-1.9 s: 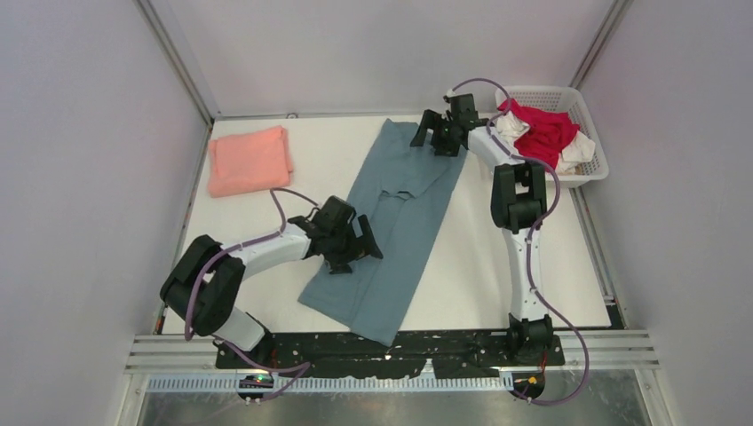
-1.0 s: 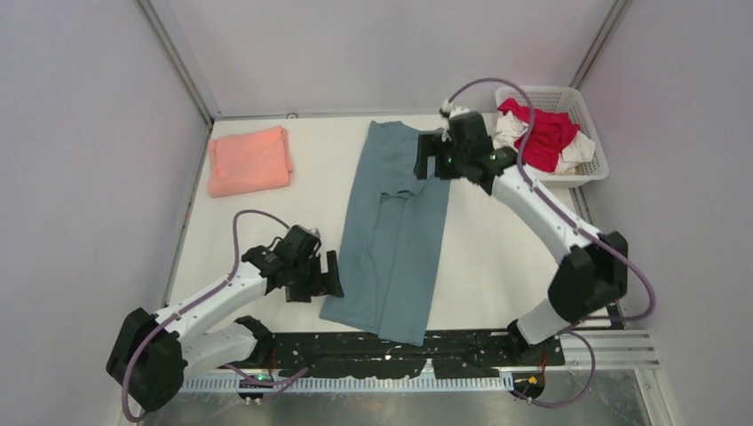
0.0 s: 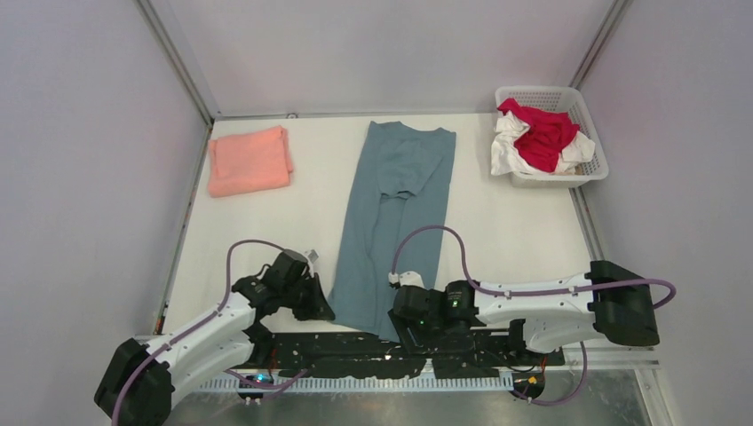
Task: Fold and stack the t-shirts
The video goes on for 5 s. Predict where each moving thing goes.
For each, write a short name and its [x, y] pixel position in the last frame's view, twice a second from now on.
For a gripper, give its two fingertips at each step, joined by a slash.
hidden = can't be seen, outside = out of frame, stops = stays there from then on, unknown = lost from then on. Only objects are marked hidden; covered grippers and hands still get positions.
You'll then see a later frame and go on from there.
blue-grey t-shirt: [394, 231] [394, 231] [396, 214] [397, 198] stops
robot's left gripper: [331, 317]/[332, 317] [330, 319]/[331, 318] [339, 292]/[340, 292] [357, 211]/[358, 211] [361, 186]/[362, 186] [361, 188]/[366, 187] [339, 191]/[368, 183] [315, 234]/[345, 224] [332, 239]/[346, 233] [345, 236]/[345, 236] [345, 242]/[345, 242]
robot's right gripper: [404, 348]/[424, 336] [413, 346]/[421, 343] [418, 307]/[419, 307] [429, 233]/[431, 233] [432, 206]/[433, 206] [434, 206]/[435, 206] [418, 196]/[449, 197] [380, 203]/[405, 200] [383, 179]/[408, 181] [411, 200]/[438, 202] [427, 251]/[450, 255]

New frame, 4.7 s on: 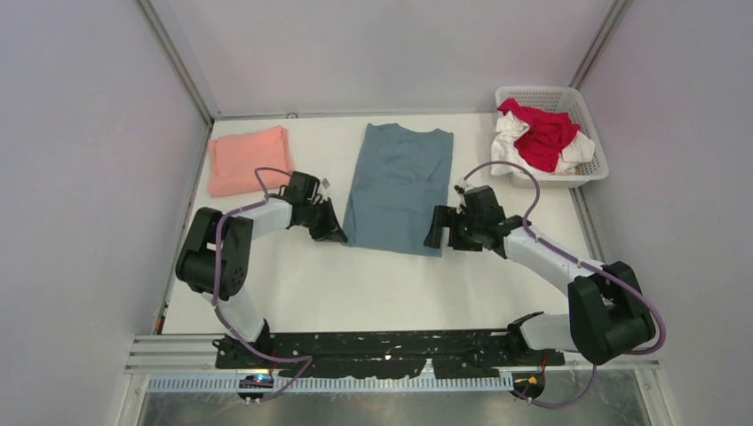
blue-grey t-shirt: [398, 189] [396, 194] [394, 198] [397, 224] [399, 229] [401, 216] [401, 213] [401, 212] [400, 215] [396, 230] [391, 245]
robot's left gripper: [345, 239]/[345, 239] [345, 243]/[345, 243] [341, 251]/[342, 251] [333, 274]/[334, 274] [336, 243]/[336, 243] [351, 169]/[352, 169] [363, 164]/[363, 163] [349, 161]/[373, 154] [360, 187]/[385, 177] [354, 233]/[378, 224] [330, 247]/[358, 240]
robot's right gripper: [425, 243]/[453, 245] [432, 254]/[445, 257] [439, 259]/[440, 259] [444, 291]/[444, 291] [445, 262]/[445, 262] [459, 206]/[460, 206] [460, 197]/[461, 197] [443, 175]/[465, 184] [413, 192]/[432, 201] [410, 222]/[429, 230] [413, 235]/[436, 239]

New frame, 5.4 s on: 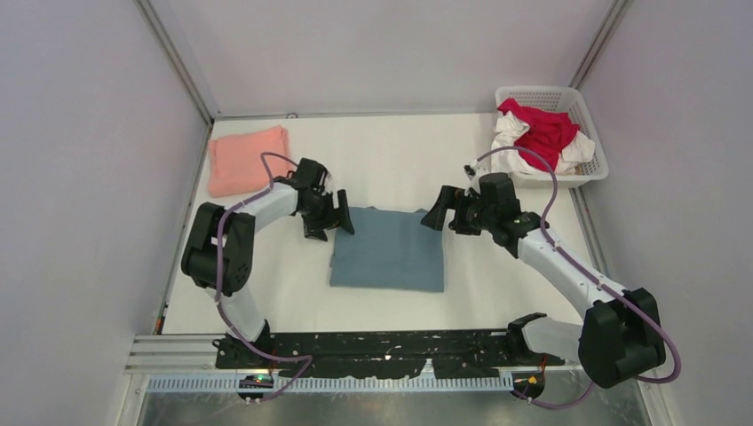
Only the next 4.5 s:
blue-grey t-shirt: [388, 249] [394, 251] [352, 205] [299, 158] [280, 146] [273, 136] [259, 140] [249, 155] stops
robot's left gripper: [329, 238]/[353, 231] [358, 242]/[359, 242] [323, 178]/[324, 177] [271, 130]/[273, 130] [248, 117]/[250, 117] [248, 108]/[250, 108] [223, 121]/[225, 121] [201, 134]/[234, 127] [255, 175]/[289, 164] [272, 249]/[303, 239]
robot's right gripper: [423, 221]/[449, 224] [433, 221]/[459, 226] [436, 212]/[463, 214] [447, 200]/[476, 202] [451, 199]/[481, 201] [453, 200]/[482, 202] [455, 201]/[485, 204] [460, 203]/[492, 205] [470, 193]/[501, 200] [473, 222]/[503, 230]

